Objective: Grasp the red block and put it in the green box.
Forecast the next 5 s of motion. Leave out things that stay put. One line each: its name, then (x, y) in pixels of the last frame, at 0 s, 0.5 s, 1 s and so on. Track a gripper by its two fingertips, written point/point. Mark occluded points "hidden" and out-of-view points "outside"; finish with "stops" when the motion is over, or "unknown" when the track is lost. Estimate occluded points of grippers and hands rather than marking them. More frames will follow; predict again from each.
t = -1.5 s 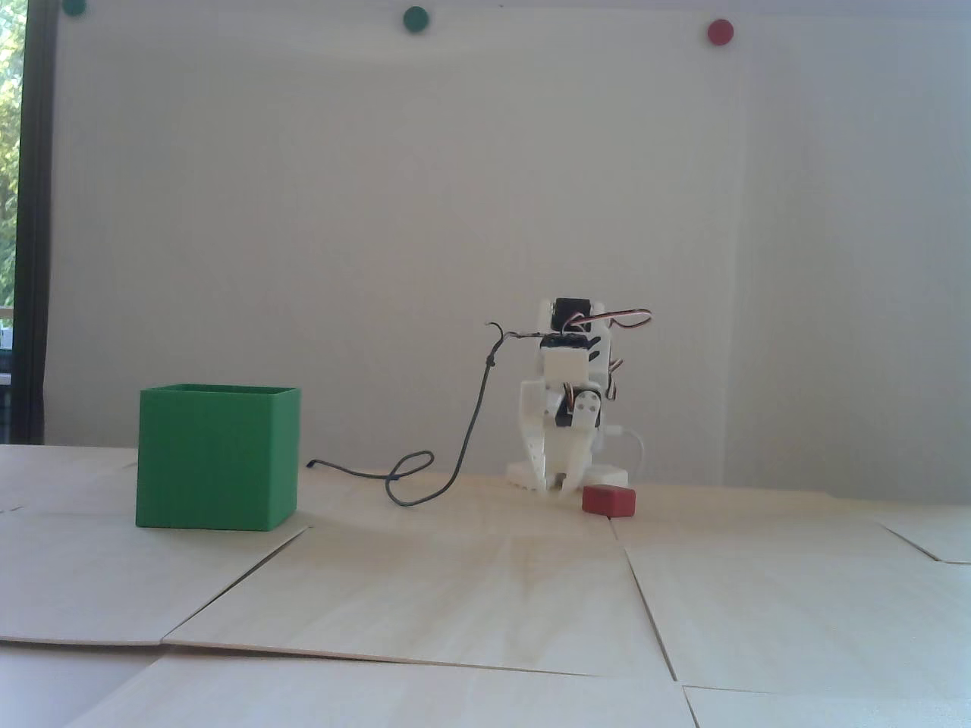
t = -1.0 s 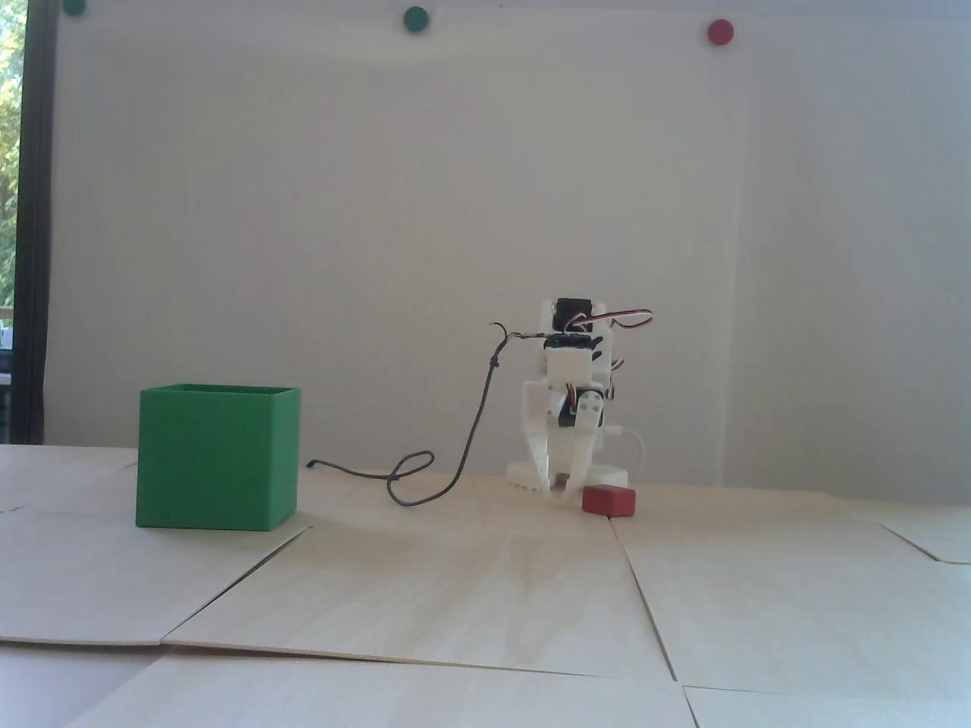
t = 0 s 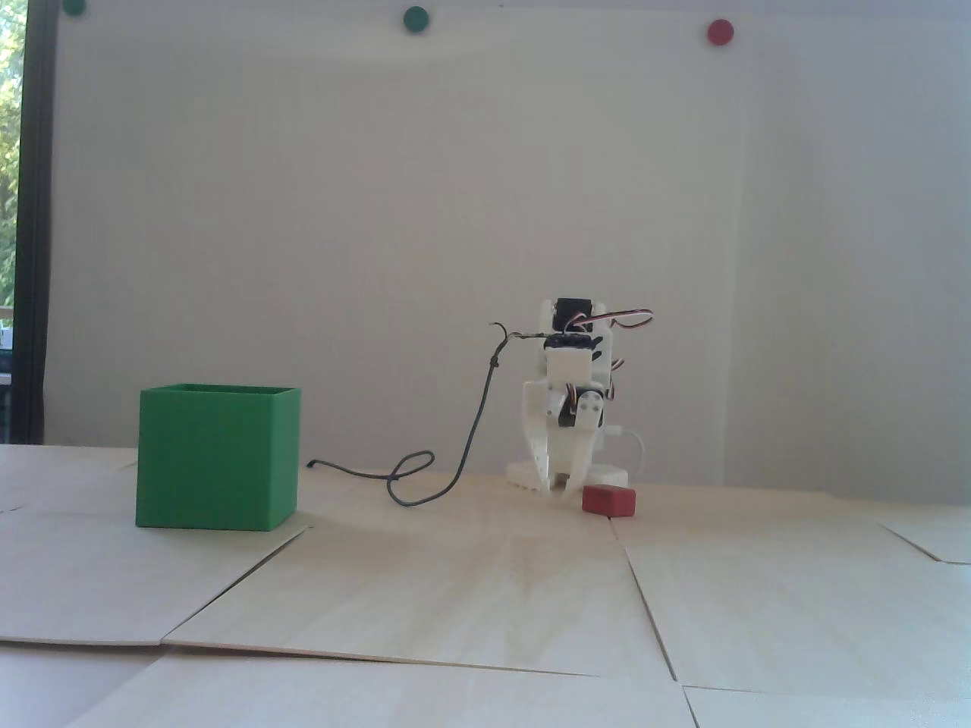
gripper: (557, 489)/(557, 489) (557, 489)/(557, 489) (557, 489)/(557, 489) (557, 489)/(557, 489) (605, 491)/(606, 491) (615, 449)/(645, 448) (622, 427)/(667, 425) (629, 443)/(675, 441) (608, 482)/(656, 481) (593, 490)/(596, 490) (609, 421)/(641, 419)

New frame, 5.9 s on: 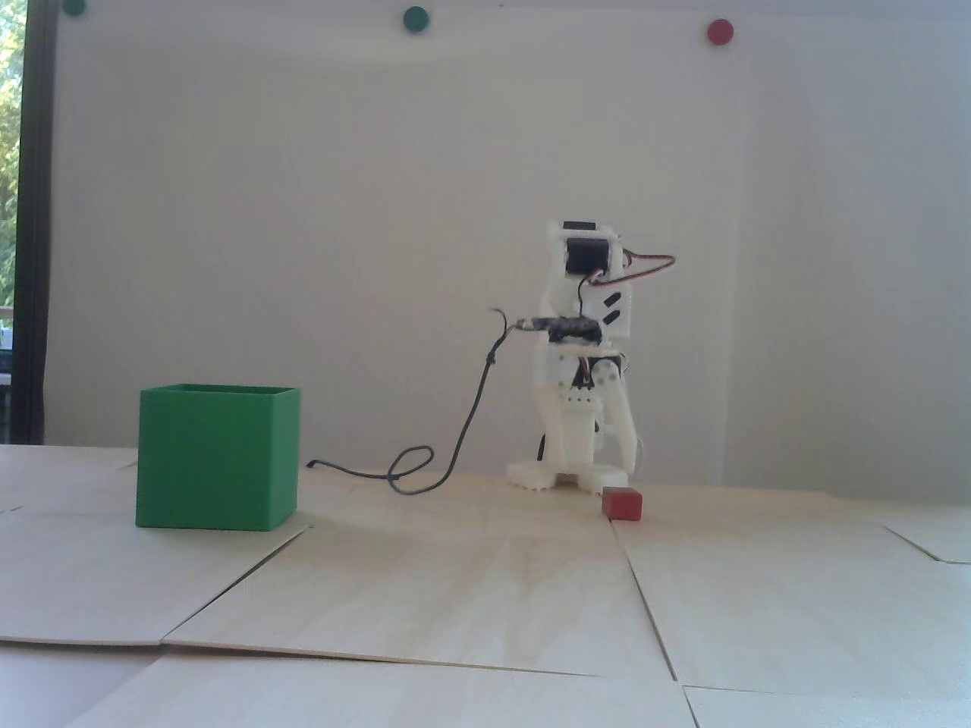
red block: (622, 504) (622, 504) (622, 504) (621, 504) (616, 504) (566, 379) (363, 278) (250, 279) hidden hidden hidden
gripper: (572, 471)/(607, 473) (573, 484)/(609, 486) (604, 486)/(639, 487) (605, 510)/(639, 512) (604, 509)/(616, 510) (552, 392)/(564, 392) (367, 290)/(376, 290) (250, 288)/(257, 288) (233, 285)/(252, 284) (237, 284)/(268, 282) (417, 293)/(417, 293)

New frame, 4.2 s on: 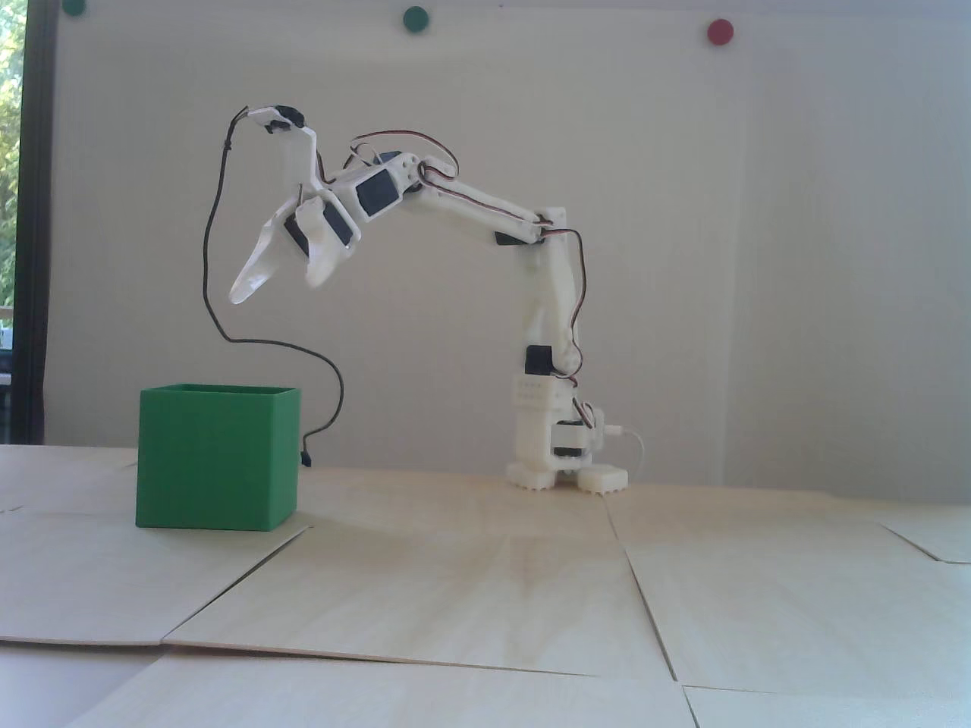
gripper: (235, 284)/(272, 281) (277, 284)/(287, 283) (502, 321)/(502, 321) (567, 427)/(567, 427) (562, 490)/(562, 490) stops

